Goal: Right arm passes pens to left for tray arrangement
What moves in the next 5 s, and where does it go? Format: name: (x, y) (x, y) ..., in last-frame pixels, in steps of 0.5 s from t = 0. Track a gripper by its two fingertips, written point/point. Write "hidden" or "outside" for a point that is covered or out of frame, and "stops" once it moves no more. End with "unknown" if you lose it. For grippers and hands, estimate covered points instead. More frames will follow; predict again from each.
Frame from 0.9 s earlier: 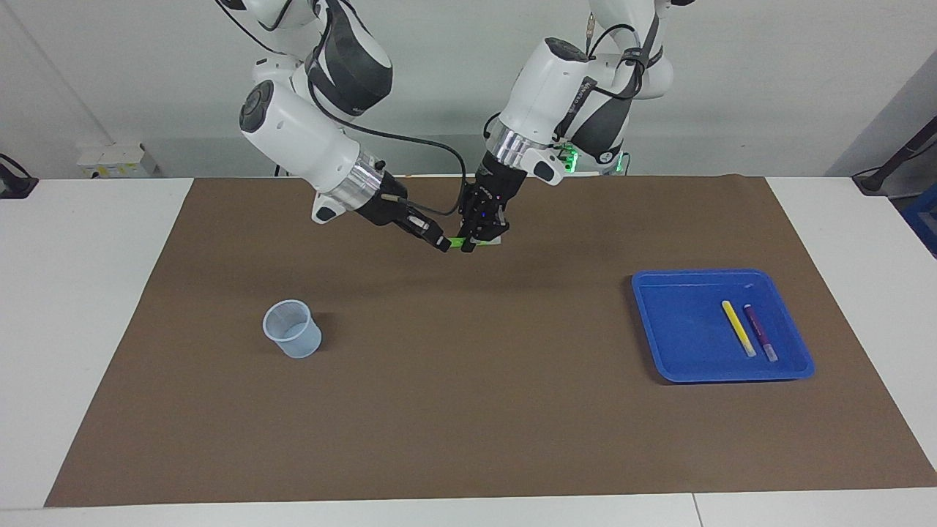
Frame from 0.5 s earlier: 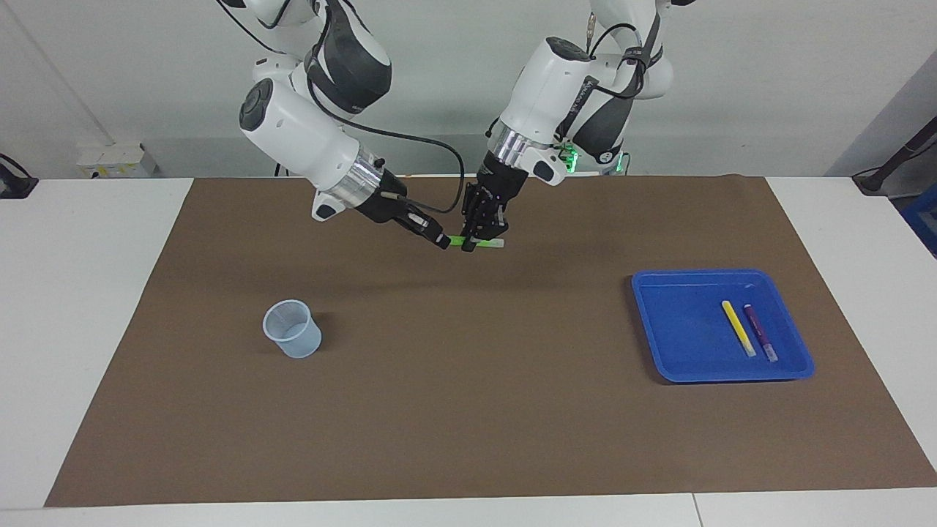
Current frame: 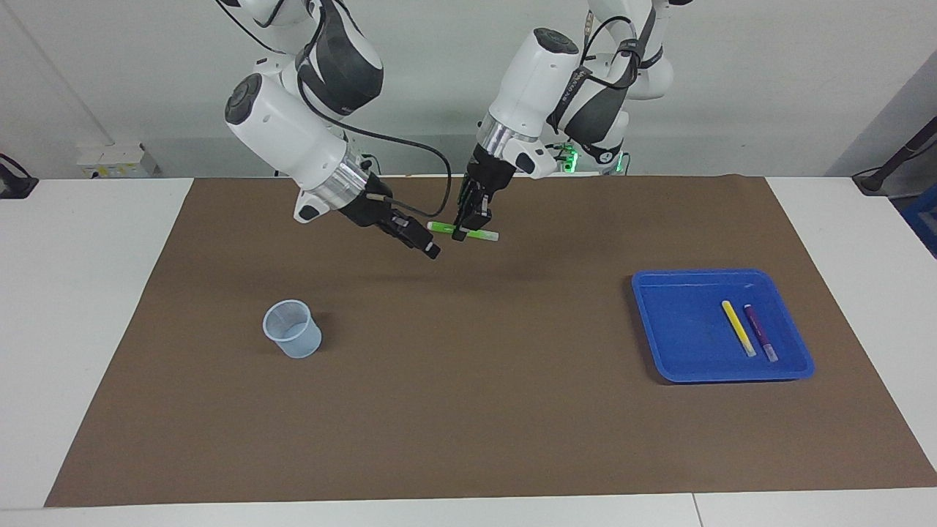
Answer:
green pen: (463, 231) (478, 230) (572, 244) (656, 258) (699, 278) (706, 305) (709, 326) (709, 331) stops
robot's left gripper: (458, 238)/(457, 232) (492, 240)/(495, 235) (574, 251)/(580, 247) (648, 258)/(655, 255) (692, 274)/(700, 273) (694, 305)/(702, 304) (703, 328)/(710, 327) (702, 331)/(709, 330) (692, 332)/(715, 328) (694, 331)/(718, 326) (706, 313)/(745, 304)
robot's right gripper: (398, 246)/(423, 257) (290, 250)/(326, 255) (217, 229)/(262, 234) (197, 214)/(245, 219) (197, 213)/(247, 214) stops

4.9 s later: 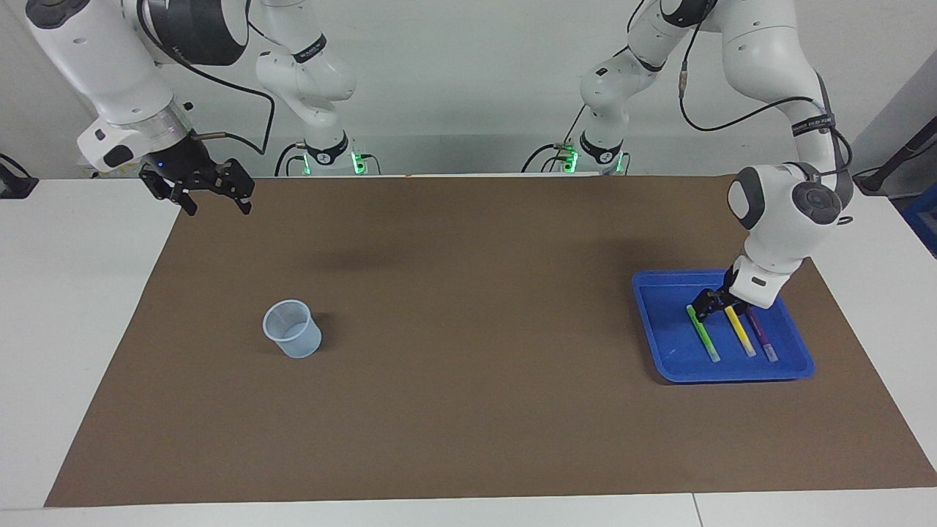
robot's left gripper: (703, 320)/(737, 313) (711, 289)/(751, 279) (713, 243)/(755, 233) (714, 213)/(755, 203) (712, 206)/(756, 198) (696, 204)/(742, 198) (692, 194)/(739, 188) (682, 198)/(730, 193) stops

